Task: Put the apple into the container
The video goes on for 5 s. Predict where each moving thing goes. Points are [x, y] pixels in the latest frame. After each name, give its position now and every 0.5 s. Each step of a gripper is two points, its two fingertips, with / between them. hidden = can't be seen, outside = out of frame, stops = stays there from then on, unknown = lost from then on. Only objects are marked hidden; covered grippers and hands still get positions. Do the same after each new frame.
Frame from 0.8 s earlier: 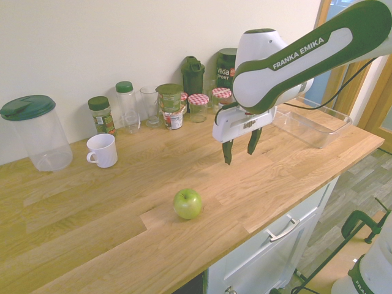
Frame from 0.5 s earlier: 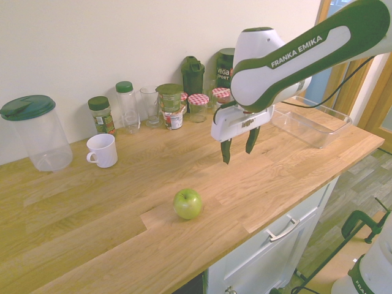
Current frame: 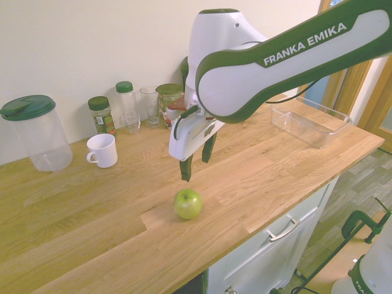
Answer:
green apple: [187, 204] [187, 204] [187, 204] [187, 204] [192, 187] [221, 130] [279, 105] [303, 107] [306, 111] [304, 115] [301, 119]
robot gripper: [186, 180]/[205, 162] [183, 208]/[198, 184] [181, 213]/[194, 189] [180, 215]/[191, 193] [184, 200]/[196, 179] [210, 139]/[228, 125] [268, 110]/[287, 103] [293, 111]/[310, 107] [297, 110]/[314, 106] [295, 108]/[313, 104] [294, 106]/[312, 102]

